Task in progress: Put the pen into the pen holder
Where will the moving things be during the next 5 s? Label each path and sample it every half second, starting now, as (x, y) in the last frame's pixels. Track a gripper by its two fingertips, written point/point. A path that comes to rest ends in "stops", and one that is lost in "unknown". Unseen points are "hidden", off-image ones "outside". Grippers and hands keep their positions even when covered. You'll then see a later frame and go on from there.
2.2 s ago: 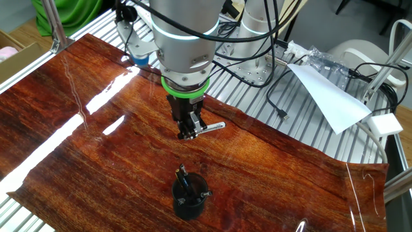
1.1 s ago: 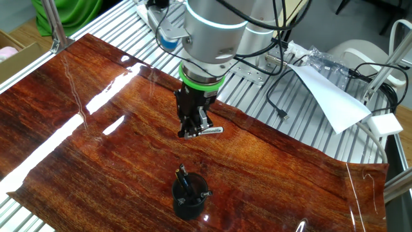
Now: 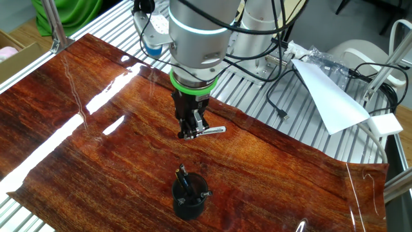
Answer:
white marker pen with black cap: (202, 132) (203, 133) (203, 132) (203, 131) (203, 131) (204, 131) (205, 130) (204, 124) (203, 117) (205, 116) (207, 115)
gripper: (187, 138)/(185, 134) (186, 138)/(185, 134) (187, 138)/(185, 134) (187, 137)/(185, 133) (187, 137)/(185, 133) (187, 137)/(185, 133) (188, 136)/(187, 132) (187, 130)/(185, 126) (187, 120)/(185, 116) (189, 119)/(187, 114) (192, 118)/(190, 114)

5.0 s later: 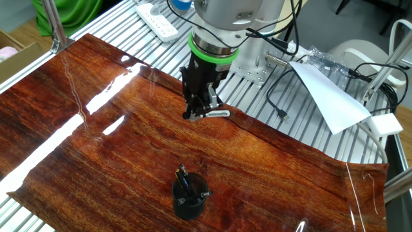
gripper: (192, 118)/(190, 114) (193, 119)/(190, 115) (194, 119)/(191, 115) (198, 118)/(194, 114) (200, 118)/(196, 114) stops

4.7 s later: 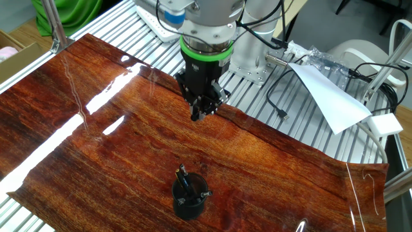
white marker pen with black cap: (208, 107) (208, 107) (209, 111) (208, 119) (208, 126) (207, 134) (208, 140) (209, 147) (212, 156) (214, 157) (217, 158)
gripper: (200, 118)/(196, 115) (202, 117)/(197, 114) (208, 117)/(204, 114) (209, 128)/(204, 125) (199, 140)/(195, 137) (197, 148)/(193, 144) (198, 154)/(194, 150) (199, 164)/(195, 160) (201, 169)/(197, 165) (202, 170)/(198, 166) (206, 170)/(202, 166)

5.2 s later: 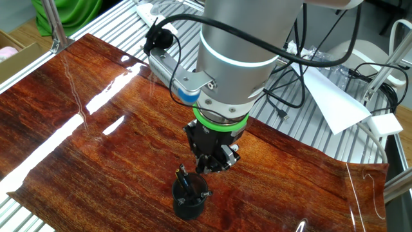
white marker pen with black cap: (218, 158) (218, 160) (219, 159) (219, 159) (219, 159) (219, 159) (218, 160) (205, 163) (190, 168) (183, 167) (179, 167)
gripper: (206, 170)/(202, 166) (206, 171)/(202, 167) (206, 171)/(202, 166) (206, 170)/(202, 166) (206, 171)/(202, 166) (206, 170)/(203, 166) (203, 170)/(199, 165) (188, 171)/(184, 167) (176, 176)/(173, 171) (164, 176)/(161, 171) (162, 181)/(158, 176)

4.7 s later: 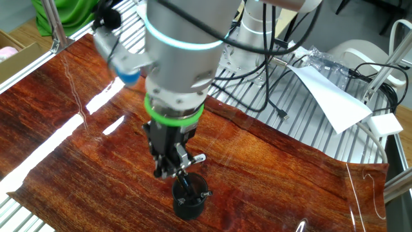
white marker pen with black cap: (180, 166) (178, 168) (174, 173) (169, 176) (165, 181) (165, 189) (167, 190) (168, 188) (170, 187) stops
gripper: (164, 175)/(161, 170) (162, 178)/(159, 173) (158, 182)/(154, 177) (152, 187)/(149, 182) (149, 194)/(146, 189) (149, 199)/(146, 194) (150, 202)/(147, 197) (151, 199)/(148, 194) (156, 195)/(153, 190) (156, 196)/(153, 191) (157, 190)/(154, 185)

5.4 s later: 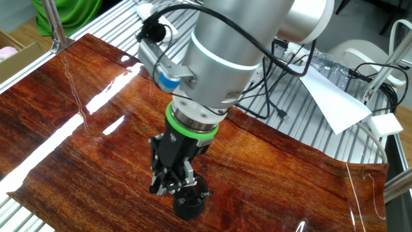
white marker pen with black cap: (173, 186) (177, 182) (177, 182) (177, 183) (176, 184) (175, 184) (175, 184) (175, 184) (177, 184) (179, 183) (180, 183)
gripper: (160, 192)/(157, 187) (165, 189)/(162, 184) (165, 188)/(162, 184) (165, 189)/(161, 184) (164, 190)/(161, 185) (164, 189)/(161, 185) (164, 189)/(161, 184) (164, 189)/(161, 184) (167, 188)/(164, 183) (167, 188)/(164, 183) (171, 186)/(168, 181)

